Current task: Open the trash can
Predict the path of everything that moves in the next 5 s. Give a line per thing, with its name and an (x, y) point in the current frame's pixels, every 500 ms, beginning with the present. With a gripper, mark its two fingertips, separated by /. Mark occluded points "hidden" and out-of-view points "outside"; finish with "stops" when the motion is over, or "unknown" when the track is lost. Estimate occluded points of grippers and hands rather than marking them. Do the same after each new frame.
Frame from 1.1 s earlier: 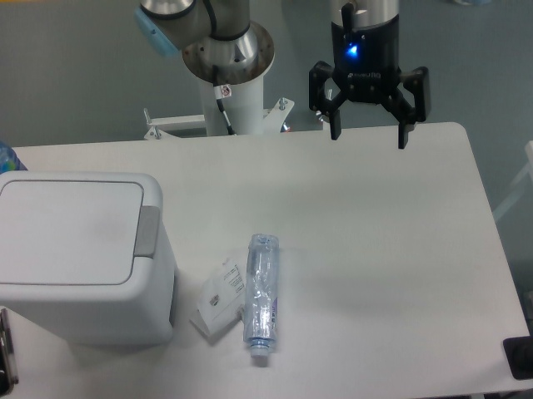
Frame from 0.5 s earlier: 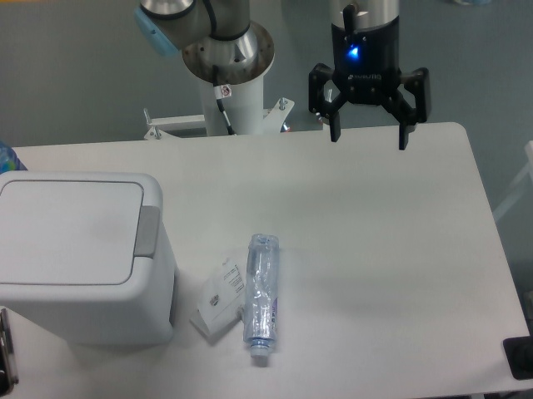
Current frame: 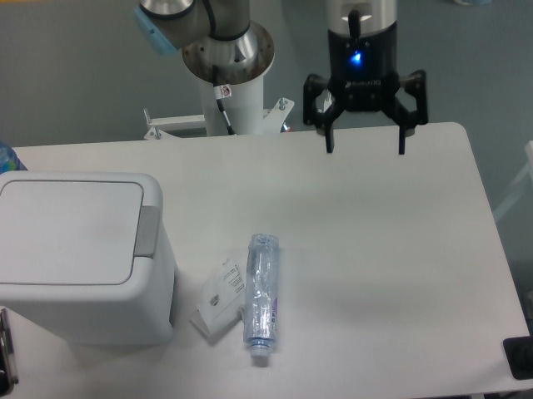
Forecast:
gripper: (402, 148)/(336, 148) (343, 186)/(278, 194) (275, 213)/(211, 219) (245, 226)/(184, 231) (228, 230)/(166, 234) (214, 239)/(151, 242) (213, 242)/(151, 244) stops

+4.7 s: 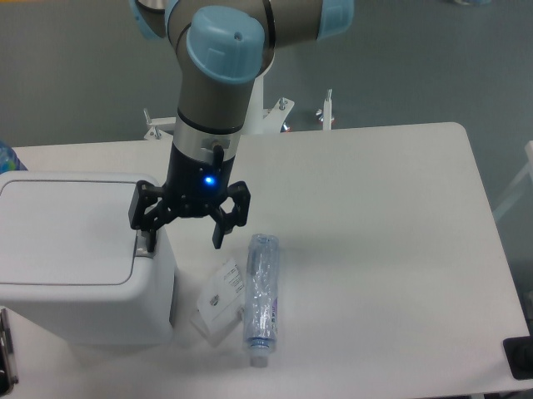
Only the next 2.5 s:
white trash can lid: (68, 232) (68, 232) (67, 230) (32, 202) (4, 203) (3, 208)
gripper: (215, 245)/(153, 248) (215, 245)/(153, 248) (215, 245)/(153, 248) (216, 246)/(154, 249) (216, 247)/(153, 249) (263, 240)/(198, 244)

